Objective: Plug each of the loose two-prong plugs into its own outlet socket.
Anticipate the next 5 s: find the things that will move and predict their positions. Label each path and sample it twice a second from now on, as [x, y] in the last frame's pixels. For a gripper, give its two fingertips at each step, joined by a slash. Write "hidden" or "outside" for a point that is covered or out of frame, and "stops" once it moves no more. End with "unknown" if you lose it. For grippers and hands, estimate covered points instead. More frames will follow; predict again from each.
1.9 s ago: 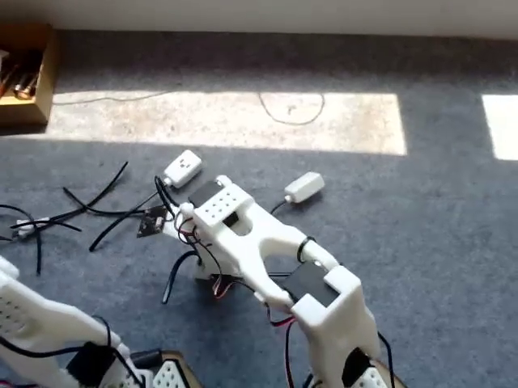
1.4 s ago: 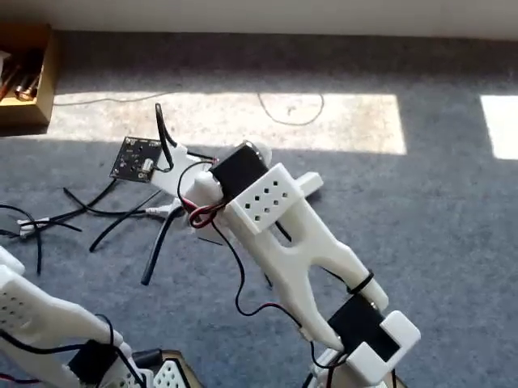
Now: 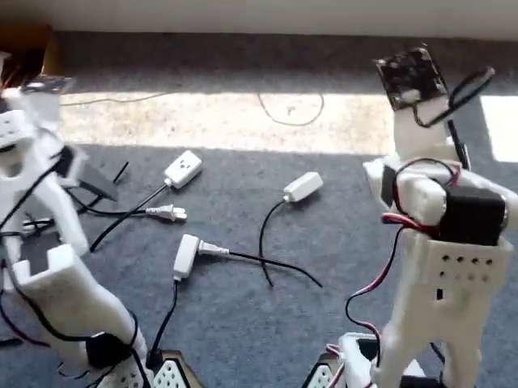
white two-prong plug: [212, 249] [212, 249] [212, 249] [220, 252] [233, 258] [246, 264] hidden hidden hidden hidden [238, 264]
white multi-outlet socket with black cord: [185, 257] [185, 257] [185, 257] [193, 259] [206, 263] [219, 266] [217, 265] [214, 264] stops
slim white socket with black cord: [303, 188] [303, 188] [303, 188] [302, 188] [299, 190] [295, 191] [293, 192] stops
left gripper: [116, 199]/[71, 194] [137, 221]/[93, 210] [159, 243]/[114, 226] [169, 253]/[125, 234] [172, 255]/[129, 235] [174, 257]/[134, 236] [174, 257]/[134, 236] [174, 257]/[134, 236] [175, 258]/[137, 237] [182, 264]/[155, 244] [193, 256]/[162, 239]
right gripper: [388, 183]/[411, 175] [345, 216]/[363, 204] [302, 250]/[314, 234] [276, 265]/[286, 248] [262, 268]/[271, 253] [248, 271]/[256, 257] [243, 272]/[252, 258] [239, 273]/[248, 259] [236, 274]/[245, 260] [236, 273]/[245, 259] [238, 271]/[248, 255]

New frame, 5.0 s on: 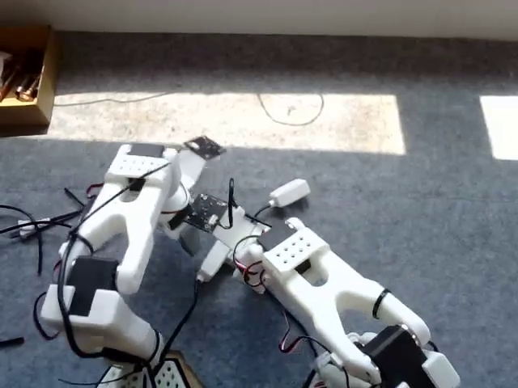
white multi-outlet socket with black cord: [214, 261] [213, 262] [213, 262] hidden hidden hidden hidden hidden [205, 315] [224, 297] [224, 297]
left gripper: [193, 256]/[162, 239] [202, 247]/[162, 234] [212, 291]/[185, 272] outside outside outside outside outside [174, 327]/[169, 306] [183, 297]/[174, 265] [151, 259]/[119, 243]
right gripper: [238, 271]/[248, 255] [344, 236]/[364, 221] [356, 280]/[377, 272] [355, 279]/[376, 272] [354, 278]/[374, 272] [352, 279]/[372, 273] [350, 280]/[370, 274] [348, 281]/[368, 274] [346, 281]/[367, 275] [346, 281]/[367, 275] [291, 285]/[310, 269]

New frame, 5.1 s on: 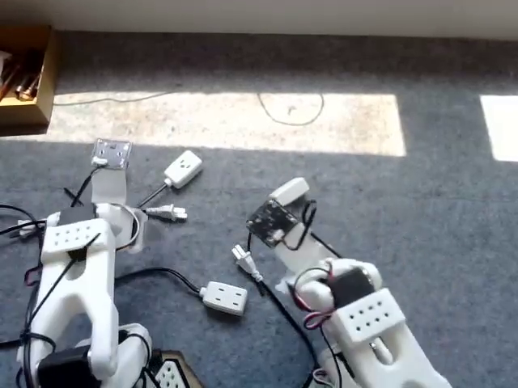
white two-prong plug: [246, 262] [246, 262] [239, 267] hidden [237, 260] [235, 241] [232, 249] [230, 259] hidden hidden hidden
left gripper: [142, 251]/[105, 239] [141, 245]/[97, 244] [142, 245]/[97, 244] [142, 245]/[97, 244] [144, 239]/[98, 237] [149, 224]/[101, 219] [188, 234]/[136, 219] [215, 248]/[158, 228] [197, 240]/[136, 228] [166, 224]/[101, 224] [135, 208]/[65, 219]
right gripper: [277, 286]/[296, 268] [240, 271]/[258, 257] [240, 274]/[248, 262] [231, 283]/[239, 270] [238, 270]/[246, 257] [235, 250]/[244, 239] [230, 257]/[238, 245] [227, 267]/[235, 255] [220, 264]/[228, 252] [208, 260]/[216, 247] [197, 255]/[204, 243]

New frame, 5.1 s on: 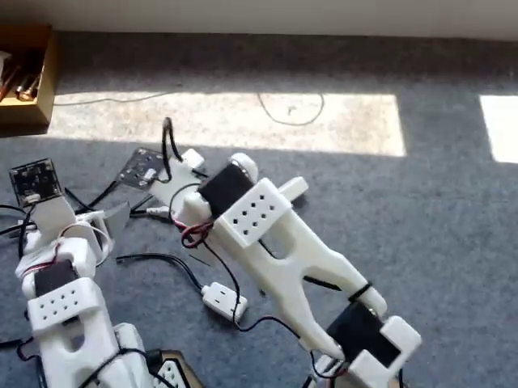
left gripper: [129, 205]/[58, 218] outside outside outside outside outside outside outside outside [116, 215]/[53, 213] [166, 237]/[105, 229]
right gripper: [194, 255]/[202, 242] [198, 269]/[206, 256] [202, 284]/[210, 271] [202, 294]/[209, 281] [207, 298]/[214, 285] [210, 301]/[217, 288] [213, 302]/[221, 290] [213, 299]/[221, 286] [218, 264]/[226, 252] [241, 235]/[251, 222] [264, 260]/[277, 244]

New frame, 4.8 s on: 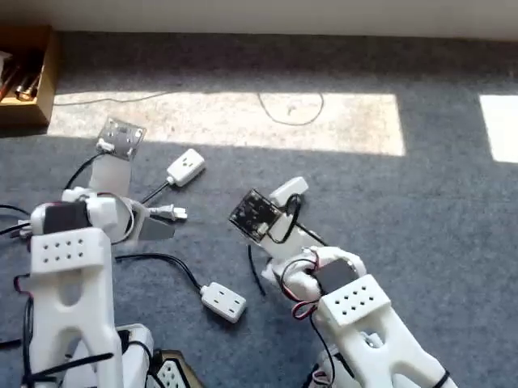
white two-prong plug: hidden hidden [282, 295] [280, 298] [278, 300] [279, 301] [280, 303] [273, 297] [237, 260] [221, 253] [226, 258]
left gripper: [174, 232]/[115, 220] [153, 245]/[91, 243] [141, 252]/[78, 257] [142, 253]/[80, 258] [143, 254]/[83, 259] [144, 254]/[83, 259] [145, 254]/[84, 259] [152, 251]/[87, 254] [185, 236]/[99, 228] [200, 240]/[118, 225] [202, 246]/[131, 229]
right gripper: [258, 251]/[271, 235] [272, 275]/[286, 257] [278, 293]/[293, 274] [274, 300]/[289, 282] [270, 307]/[286, 290] [273, 309]/[286, 293] [275, 310]/[286, 296] [270, 304]/[279, 291] [236, 268]/[245, 255] [221, 260]/[229, 248] [225, 265]/[232, 252]

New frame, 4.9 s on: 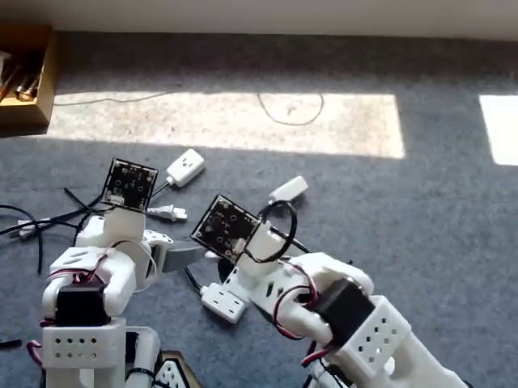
white two-prong plug: [223, 258] [240, 259] hidden hidden hidden hidden hidden hidden hidden hidden hidden
white multi-outlet socket with black cord: [223, 302] [223, 302] [223, 302] [223, 302] [223, 302] [223, 302] [223, 301] [221, 305] [219, 309] [219, 309] [210, 314]
left gripper: [206, 250]/[136, 231] [185, 231]/[111, 221] [89, 215]/[20, 222] outside outside outside outside outside outside outside outside
right gripper: [223, 265]/[229, 252] [236, 267]/[242, 253] [201, 259]/[207, 247] [198, 286]/[203, 272] [211, 300]/[215, 286] [212, 303]/[216, 289] [211, 292]/[215, 278] [208, 295]/[212, 281] [205, 299]/[210, 285] [204, 299]/[209, 285] [191, 316]/[195, 302]

